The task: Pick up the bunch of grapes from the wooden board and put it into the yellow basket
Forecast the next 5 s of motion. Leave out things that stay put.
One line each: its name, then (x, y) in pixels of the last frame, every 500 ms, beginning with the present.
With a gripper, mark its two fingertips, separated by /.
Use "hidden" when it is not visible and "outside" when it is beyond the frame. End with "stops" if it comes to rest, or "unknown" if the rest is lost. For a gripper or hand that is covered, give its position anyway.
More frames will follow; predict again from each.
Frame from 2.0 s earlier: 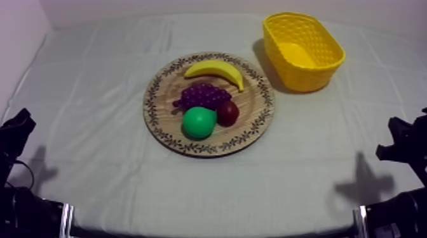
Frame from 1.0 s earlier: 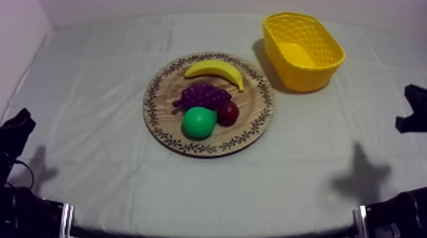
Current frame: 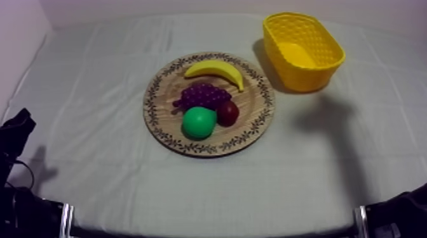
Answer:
robot's right gripper: outside outside outside outside outside outside (228, 20)/outside (223, 43)/outside (218, 65)/(235, 18) (210, 91)/(224, 46) (200, 100)/(214, 59)

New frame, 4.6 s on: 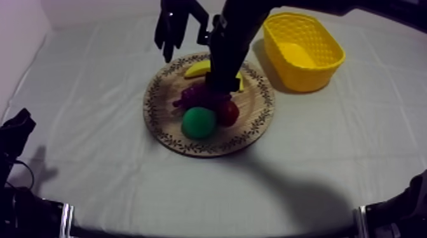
purple bunch of grapes: (204, 98) (204, 98) (204, 97) (205, 96) (206, 94) (206, 93) (214, 82) (239, 64) (272, 46) (303, 28) (321, 16)
green pear: (199, 122) (199, 122) (199, 122) (196, 121) (194, 121) stops
robot's right gripper: (208, 93)/(222, 49) (199, 103)/(212, 63) (195, 107)/(208, 70) (194, 112)/(208, 77) (193, 113)/(207, 78) (196, 109)/(206, 84) (199, 100)/(210, 74) (223, 82)/(237, 56) (264, 56)/(283, 32) (295, 28)/(319, 14) (301, 17)/(328, 9)

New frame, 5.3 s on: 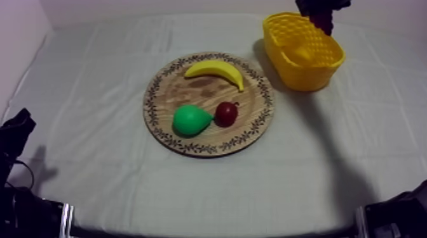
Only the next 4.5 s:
purple bunch of grapes: (319, 14) (306, 27) (305, 46) (304, 58) (303, 59) stops
robot's right gripper: (299, 13)/(325, 6) (288, 29)/(312, 22) (283, 33)/(314, 25) (284, 35)/(318, 25) (302, 30)/(336, 22) (349, 28)/(372, 24) (381, 55)/(389, 53) (402, 94)/(402, 94) (402, 108)/(402, 108) (389, 122)/(390, 122)

